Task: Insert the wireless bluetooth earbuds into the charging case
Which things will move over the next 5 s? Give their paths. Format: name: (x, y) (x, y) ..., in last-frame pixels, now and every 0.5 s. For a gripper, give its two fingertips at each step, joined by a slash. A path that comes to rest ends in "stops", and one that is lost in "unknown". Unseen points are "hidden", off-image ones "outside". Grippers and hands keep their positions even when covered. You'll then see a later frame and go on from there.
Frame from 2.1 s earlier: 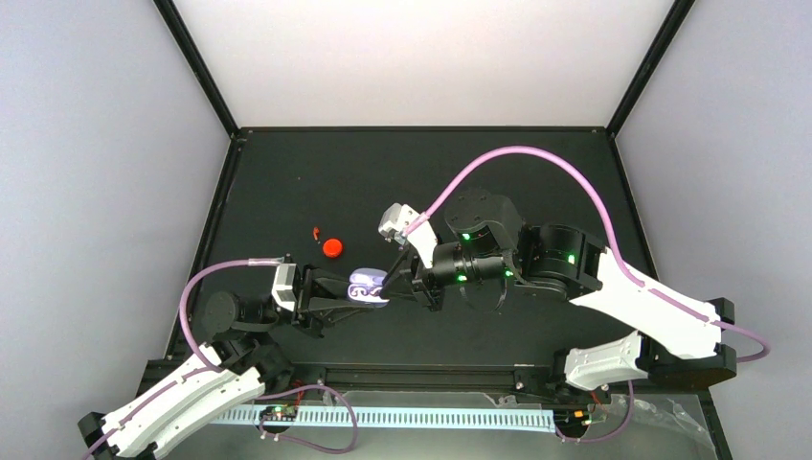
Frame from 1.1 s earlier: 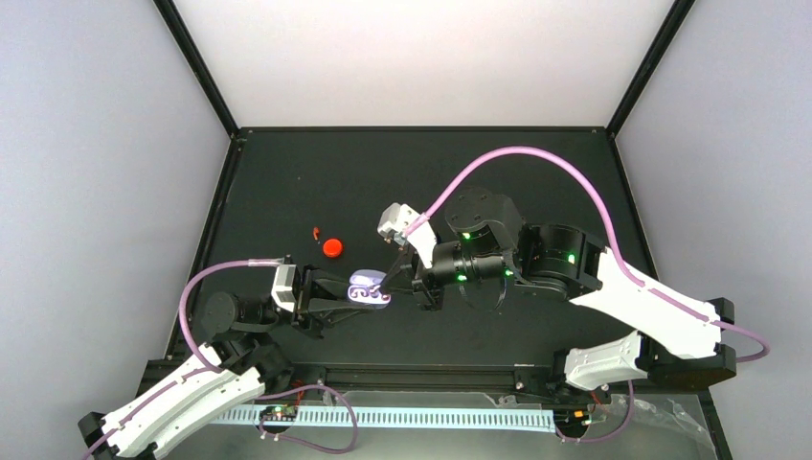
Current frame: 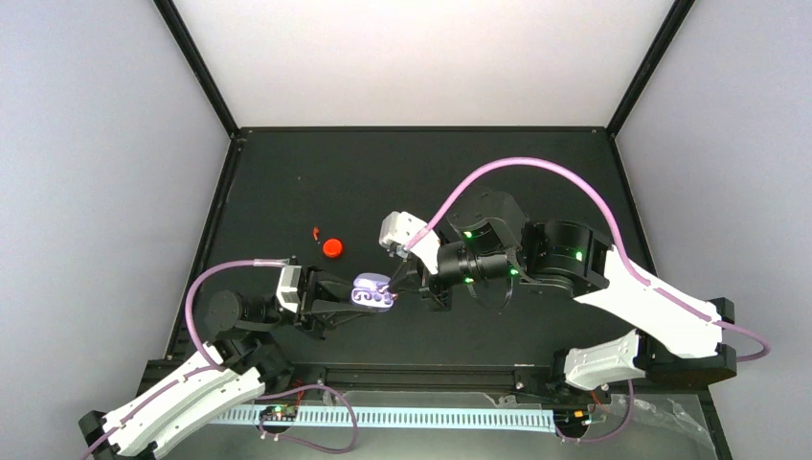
purple charging case: (372, 291) (370, 291) (370, 291) (369, 288) (365, 285) (360, 281) (364, 261) stops
purple earbud: (382, 297) (381, 299) (381, 299) (379, 296) (376, 292) (371, 287) (374, 266) (372, 262) hidden hidden hidden
left gripper: (373, 290)/(372, 310) (372, 290)/(370, 310) (372, 290)/(370, 310) (370, 286)/(369, 307) (366, 282)/(365, 303) (360, 278)/(362, 300) (363, 260)/(366, 279) stops
right gripper: (386, 288)/(390, 292) (379, 290)/(383, 294) (379, 291)/(383, 295) (382, 289)/(385, 294) (384, 290)/(387, 296) (400, 258)/(384, 297) (371, 252)/(372, 258) (364, 249)/(367, 254) stops

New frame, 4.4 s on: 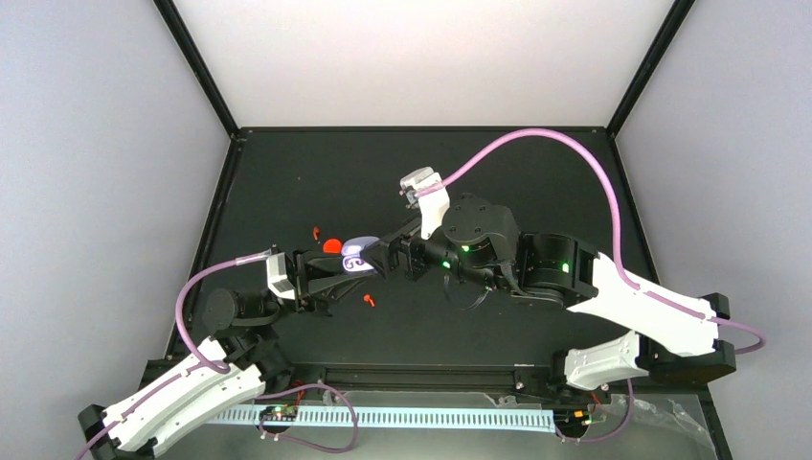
purple charging case: (363, 255) (364, 255) (364, 254) (363, 254) (363, 257) (367, 267) (371, 277) (388, 258) (421, 198) (424, 189) (421, 203)
left gripper: (362, 255)/(365, 274) (363, 255)/(367, 274) (363, 254)/(367, 273) (362, 254)/(365, 273) (362, 255)/(365, 276) (367, 263)/(369, 283) (372, 272)/(372, 291) (388, 252)/(390, 269) (422, 194)/(426, 204) (427, 184)/(431, 193) (423, 195)/(425, 205)
right gripper: (359, 253)/(362, 258) (363, 252)/(365, 257) (367, 250)/(369, 255) (365, 254)/(368, 259) (383, 242)/(396, 252) (393, 240)/(395, 258) (402, 239)/(392, 265) (429, 233)/(425, 249) (457, 262)/(458, 268) stops

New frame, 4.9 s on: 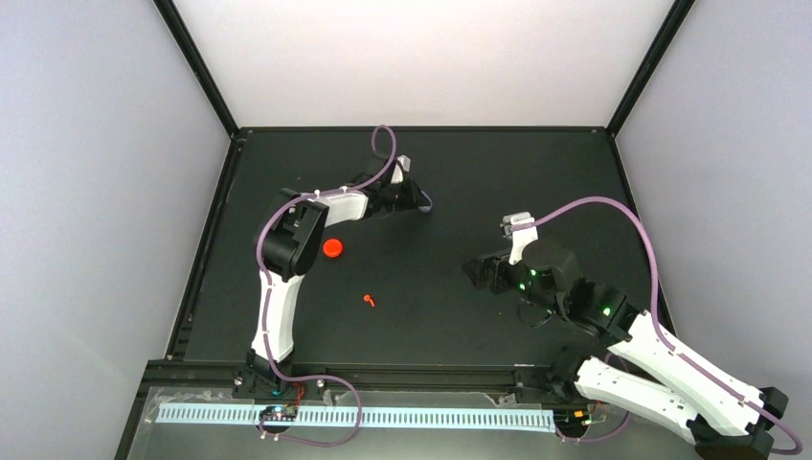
left gripper: (422, 194)/(424, 205) (428, 197)/(430, 207) (383, 188)/(390, 205) (350, 231)/(355, 248) (348, 229)/(351, 247) (358, 229)/(361, 245) (358, 225)/(361, 242) (327, 238)/(330, 252) (315, 253)/(316, 265) stops
right gripper: (462, 263)/(463, 269) (463, 262)/(464, 268) (454, 262)/(456, 268) (441, 266)/(443, 272) (440, 267)/(441, 272) (439, 267)/(441, 272) (425, 267)/(426, 273) (373, 246)/(373, 262) (336, 237)/(344, 257) (325, 238)/(336, 258) (324, 242)/(336, 261)

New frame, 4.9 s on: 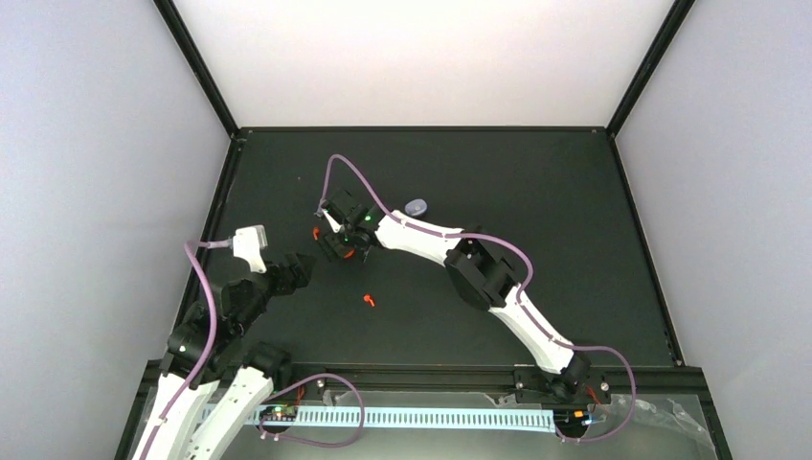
orange charging case: (344, 248) hidden hidden hidden hidden hidden (431, 262) stops
left gripper: (312, 258)/(312, 269) (311, 258)/(311, 269) (311, 258)/(311, 269) (311, 258)/(311, 269) (311, 258)/(311, 269) (316, 258)/(316, 269) (357, 249)/(362, 265) (397, 244)/(401, 262) (428, 249)/(431, 263) (438, 258)/(440, 269) (439, 263)/(441, 269)
right gripper: (324, 241)/(335, 260) (325, 245)/(338, 264) (326, 249)/(340, 266) (325, 251)/(338, 266) (332, 256)/(344, 270) (356, 264)/(370, 278) (416, 258)/(414, 274) (435, 258)/(428, 275) stops

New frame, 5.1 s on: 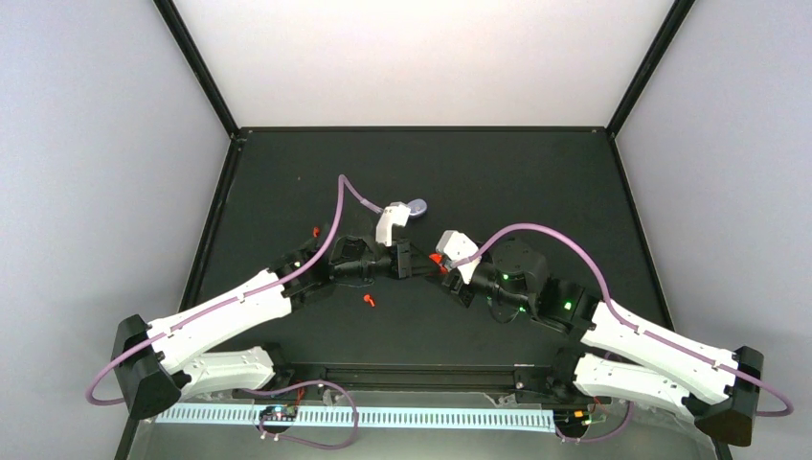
orange charging case: (435, 264) (434, 262) (388, 253) (376, 282) (382, 288) (385, 290) (387, 289) (391, 286) stops
left gripper: (439, 263)/(440, 269) (434, 258)/(436, 266) (385, 250)/(389, 259) (376, 279)/(379, 291) (382, 284)/(383, 298) (385, 286)/(387, 300) (386, 285)/(388, 298) (388, 281)/(388, 298) (388, 276)/(390, 299) (391, 276)/(393, 295) (394, 277)/(395, 293)
right gripper: (435, 258)/(429, 277) (435, 248)/(429, 285) (435, 229)/(418, 275) (395, 250)/(392, 290) (388, 269)/(390, 299) (387, 278)/(392, 301) (390, 278)/(393, 295) (395, 275)/(394, 290) (398, 272)/(397, 287) stops

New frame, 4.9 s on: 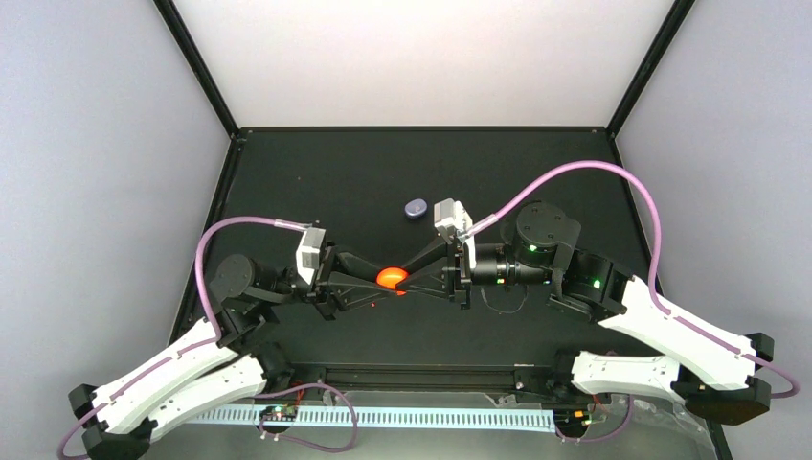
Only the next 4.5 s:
orange charging case: (393, 281) (391, 282) (388, 283) (381, 286) (373, 289) (371, 289) (369, 288) (353, 286) (334, 295) (328, 300)
left gripper: (395, 277)/(396, 292) (392, 279)/(394, 293) (390, 281)/(392, 295) (383, 283)/(384, 297) (375, 285)/(377, 301) (373, 287)/(373, 304) (370, 288)/(370, 306) (354, 286)/(355, 303) (334, 297)/(336, 312) (328, 303)/(330, 318)
right gripper: (398, 271)/(396, 287) (400, 262)/(395, 287) (401, 254)/(395, 287) (393, 255)/(387, 294) (385, 258)/(377, 301) (391, 248)/(376, 290) (395, 241)/(377, 281) (407, 243)/(390, 283) (384, 277)/(379, 297) (360, 285)/(365, 300)

